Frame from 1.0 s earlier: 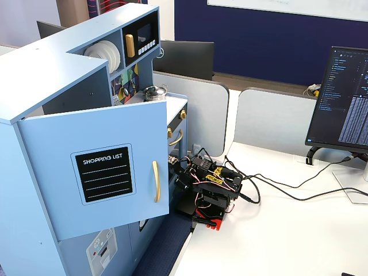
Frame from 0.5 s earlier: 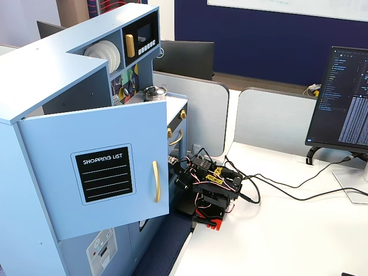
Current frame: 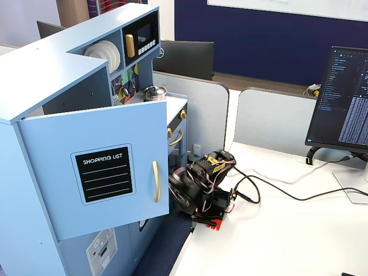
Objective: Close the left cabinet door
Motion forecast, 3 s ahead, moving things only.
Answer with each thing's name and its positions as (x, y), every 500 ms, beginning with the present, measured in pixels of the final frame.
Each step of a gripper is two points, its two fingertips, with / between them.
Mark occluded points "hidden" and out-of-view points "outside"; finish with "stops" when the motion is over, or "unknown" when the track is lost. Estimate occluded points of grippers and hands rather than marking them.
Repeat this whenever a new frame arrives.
blue cabinet door with shopping list: (101, 168) (101, 168) (100, 168) (87, 155) (81, 151) (78, 150) (75, 149)
black robot gripper: (165, 209)/(171, 214) (184, 247)/(193, 249) (158, 236)/(166, 241) (120, 198)/(125, 204) (128, 190)/(132, 195) (149, 191)/(152, 195) (169, 193)/(171, 195)

